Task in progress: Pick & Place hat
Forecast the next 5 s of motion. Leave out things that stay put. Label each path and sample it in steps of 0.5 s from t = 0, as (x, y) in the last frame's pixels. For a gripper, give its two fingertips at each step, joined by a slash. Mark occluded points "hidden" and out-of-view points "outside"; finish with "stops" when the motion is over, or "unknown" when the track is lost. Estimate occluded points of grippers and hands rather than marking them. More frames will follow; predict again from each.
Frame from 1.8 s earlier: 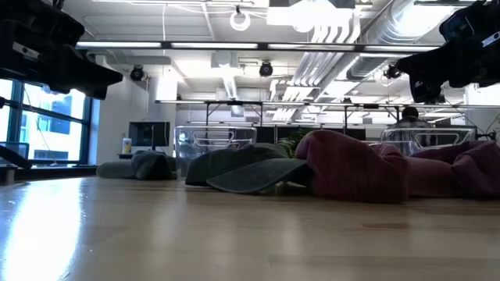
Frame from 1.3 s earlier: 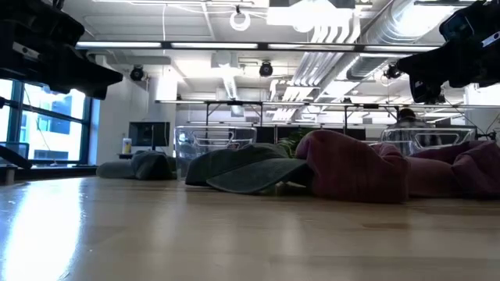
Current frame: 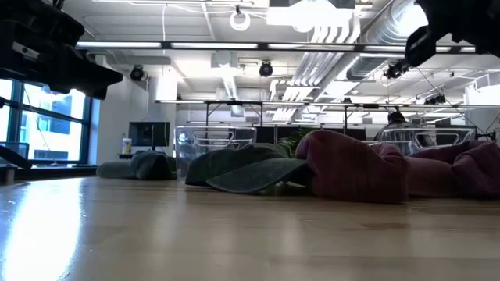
pink baseball cap: (370, 168) (370, 168) (370, 168) (370, 164) (361, 160) (331, 163) (302, 165) (262, 165) (246, 162) (219, 162) (181, 162)
pink baseball cap: (473, 169) (473, 169) (473, 169) (477, 169) (479, 170) (472, 173) (466, 176) (458, 178) (455, 179) (426, 180) (386, 182)
dark green baseball cap: (250, 169) (250, 169) (250, 169) (249, 169) (246, 169) (225, 169) (205, 169) (191, 168) (180, 168) (165, 167) (152, 167)
robot's right gripper: outside (346, 74)/(342, 81) (427, 104)/(427, 120) (413, 161)/(437, 174) (426, 166)/(453, 176) (377, 155)/(399, 177) (367, 136)/(384, 165) (353, 115)/(364, 149) (345, 168)/(368, 193) (314, 135)/(331, 170) (286, 144)/(298, 167)

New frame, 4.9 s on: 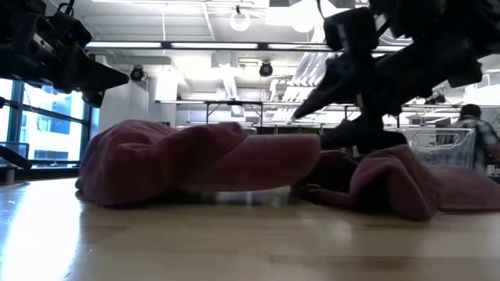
pink baseball cap: (194, 162) (148, 158) (184, 126) (211, 55) (74, 20) (159, 33) (180, 21) hidden hidden hidden hidden
pink baseball cap: (397, 182) (349, 182) (328, 175) stops
dark green baseball cap: (152, 167) hidden (126, 166) stops
robot's left gripper: (126, 86)/(126, 86) (127, 86)/(127, 86) (131, 50)/(131, 50) outside (133, 1)/(133, 1) outside outside outside outside outside outside
robot's right gripper: (294, 130)/(305, 157) (252, 145)/(259, 159) (284, 58)/(285, 59) (337, 17)/(337, 17) outside outside (307, 14)/(307, 15) outside outside outside outside

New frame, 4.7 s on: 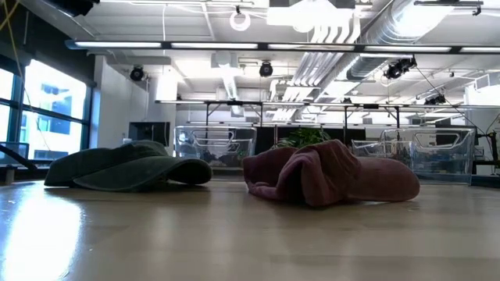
pink baseball cap: hidden hidden hidden hidden (219, 27) (217, 53) (225, 62) (220, 75) (207, 91) (210, 63) (221, 43)
robot's left gripper: outside outside outside outside (182, 59)/(182, 59) (157, 47)/(157, 47) (180, 76)/(180, 76) (189, 80)/(189, 80) (154, 93)/(154, 93) (123, 94)/(123, 94) (142, 90)/(142, 90)
robot's right gripper: outside outside outside outside outside outside outside (242, 0)/(243, 1) outside (264, 7)/(270, 18) outside

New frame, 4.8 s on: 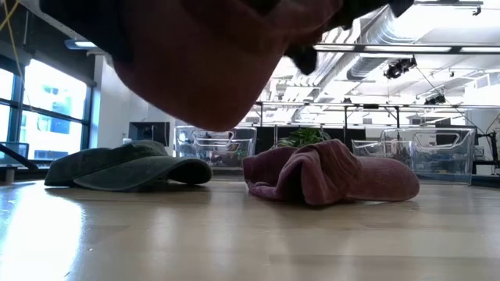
pink baseball cap: (215, 44) (230, 43) (226, 39) (221, 35) (223, 37) (232, 49) (234, 49) (234, 47) (245, 42) (256, 37) (261, 38)
robot's left gripper: (134, 67)/(134, 67) (149, 84)/(149, 84) (154, 69)/(154, 69) (140, 77)/(140, 77) (142, 70)/(142, 70) (158, 117)/(158, 117) (181, 109)/(181, 109) (181, 109)/(181, 109) (180, 110)/(180, 110) (189, 102)/(189, 102) (191, 103)/(191, 103)
robot's right gripper: (235, 42)/(236, 45) outside outside outside outside outside outside (208, 6)/(208, 6) outside outside outside

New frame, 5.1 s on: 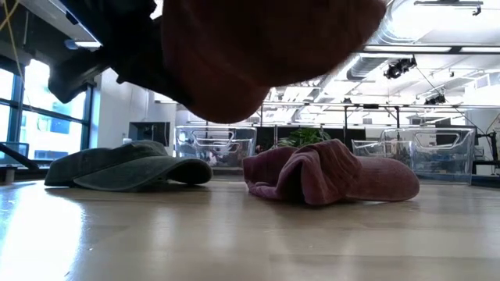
pink baseball cap: (262, 39) (258, 45) (266, 64) (260, 57) (251, 58) (247, 62) (247, 58) (246, 50) (242, 68) (237, 93) (232, 118)
robot's left gripper: (192, 102)/(192, 102) (189, 104)/(189, 104) (195, 97)/(195, 97) (193, 100)/(193, 100) (182, 104)/(182, 104) (180, 107)/(180, 107) (180, 107)/(180, 107) (183, 105)/(183, 105) (149, 122)/(144, 126) (154, 75)/(154, 75) (162, 57)/(162, 57)
robot's right gripper: (250, 32)/(250, 32) (269, 16)/(269, 16) (287, 66)/(287, 66) (252, 25)/(252, 25) (275, 124)/(275, 124) outside (308, 98)/(274, 55) (285, 92)/(284, 91) outside (239, 37)/(239, 37) (227, 88)/(227, 88)

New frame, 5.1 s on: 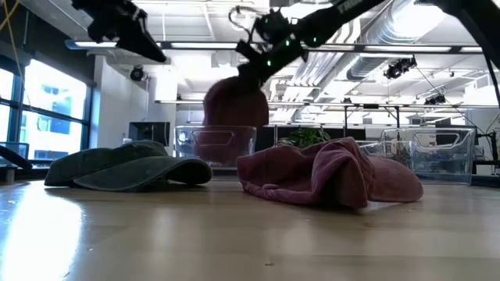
pink baseball cap: (231, 123) (230, 129) (228, 132) (227, 134) (227, 137) (226, 140) stops
pink baseball cap: (328, 174) (328, 174) (328, 174) (328, 174) (328, 174) (328, 174) (328, 174) (328, 174) (328, 174) (309, 176) (283, 146)
robot's left gripper: (166, 62)/(166, 62) (199, 90)/(199, 90) (203, 100)/(203, 100) (203, 114)/(203, 114) (186, 113)/(187, 113) (200, 103)/(200, 103) (207, 85)/(207, 85) (204, 44)/(204, 44) (207, 40)/(207, 40) (202, 51)/(202, 51) (178, 29)/(178, 29)
robot's right gripper: (226, 94)/(226, 94) (223, 99)/(223, 99) (221, 109)/(221, 107) (227, 87)/(230, 84) (249, 109)/(249, 110) (253, 105)/(253, 105) (260, 77)/(260, 77) (402, 124)/(403, 130) (391, 155)/(399, 180) (360, 156)/(363, 177) (349, 104)/(349, 106)

